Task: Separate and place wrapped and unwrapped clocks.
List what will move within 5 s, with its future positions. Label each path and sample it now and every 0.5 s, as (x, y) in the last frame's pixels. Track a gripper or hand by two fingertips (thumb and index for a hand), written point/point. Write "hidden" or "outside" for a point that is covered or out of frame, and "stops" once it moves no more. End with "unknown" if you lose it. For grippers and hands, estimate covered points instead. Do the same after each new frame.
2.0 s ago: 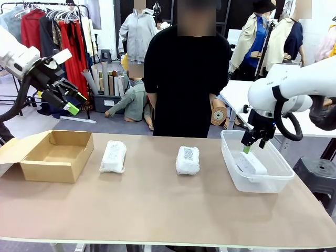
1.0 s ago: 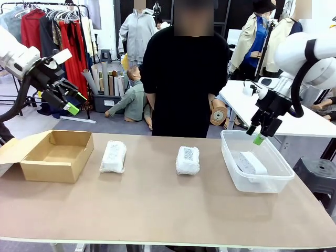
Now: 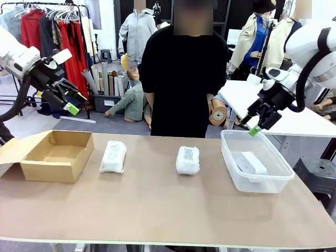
human hand: outside outside outside outside outside (149, 127)/(147, 130) (139, 115)/(138, 119) (128, 104)/(129, 108) (125, 97)/(126, 102) (147, 109)/(149, 116) (169, 120)/(172, 130)
robot's right gripper: (245, 124)/(252, 134) (235, 106)/(238, 117) (236, 95)/(242, 105) (237, 97)/(243, 107) (237, 103)/(245, 113) stops

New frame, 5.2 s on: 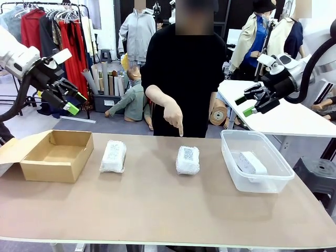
human hand: (177, 125)/(182, 136) (177, 123)/(181, 134) (175, 122)/(179, 132) (175, 121)/(178, 131) (175, 120)/(178, 130) (175, 120)/(179, 130) (175, 120)/(180, 129) (177, 119)/(182, 128) stops
robot's left gripper: (77, 112)/(85, 101) (77, 112)/(85, 101) (78, 112)/(86, 102) (104, 108)/(105, 100) (119, 123)/(119, 114) (119, 123)/(120, 114) (141, 111)/(128, 106) (169, 117)/(150, 114) (180, 123)/(161, 120) (181, 122)/(162, 120) (182, 125)/(163, 122)

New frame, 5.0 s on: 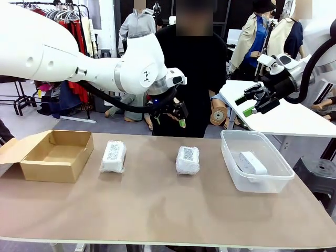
robot's left gripper: (182, 125)/(163, 122) (195, 128)/(175, 128) (200, 138)/(180, 137) (200, 144)/(181, 142) (199, 148)/(179, 145) (199, 151)/(180, 149) (199, 154)/(179, 152) (198, 158)/(179, 156) (197, 161)/(177, 160) stops

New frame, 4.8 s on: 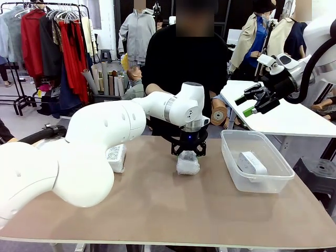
bubble-wrapped clock: (188, 161) (189, 158) (187, 150) (186, 138) (179, 127) (171, 106) (170, 103) (170, 103) (155, 97) (137, 89) (116, 83)
human hand: (179, 121)/(184, 130) (177, 119)/(181, 125) (161, 122)/(159, 128) (150, 135)/(146, 140) outside outside outside outside outside outside outside
robot's left gripper: (196, 162)/(179, 161) (196, 160)/(180, 159) (197, 152)/(179, 150) (197, 140)/(178, 137) (192, 129)/(171, 124) (183, 108)/(162, 103) (183, 105)/(162, 101) (183, 106)/(162, 101) (183, 106)/(162, 102) (169, 89)/(147, 85) (130, 86)/(108, 81)

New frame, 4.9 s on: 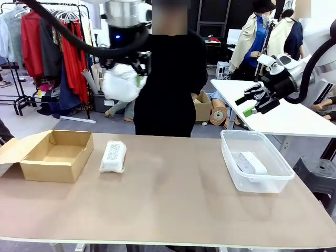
bubble-wrapped clock: (122, 82) (90, 87) (92, 89) (70, 85) (53, 91) (46, 98) (46, 101) (45, 111) (41, 126) (41, 131) (41, 132)
robot's left gripper: (139, 85)/(117, 81) (106, 90)/(84, 84) (108, 91)/(86, 85) (88, 87)/(65, 83) (64, 90)/(40, 88) (58, 97)/(35, 96) (59, 99)/(36, 98) (57, 111)/(35, 108) (53, 129)/(32, 127) (52, 133)/(32, 131) (53, 133)/(33, 131)

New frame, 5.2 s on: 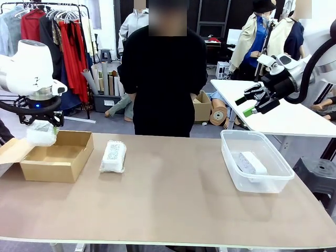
bubble-wrapped clock: (41, 132) (41, 132) (46, 139) (49, 145) (47, 148) (46, 151) (45, 152) (47, 153) stops
robot's left gripper: (53, 133)/(33, 131) (53, 133)/(33, 131) (56, 140)/(37, 138) (61, 147)/(42, 144) (59, 149)/(41, 145) (57, 153)/(39, 149) (57, 155)/(39, 151) (58, 155)/(39, 150) (60, 153)/(39, 148) (63, 146)/(41, 141) (64, 142)/(42, 138)

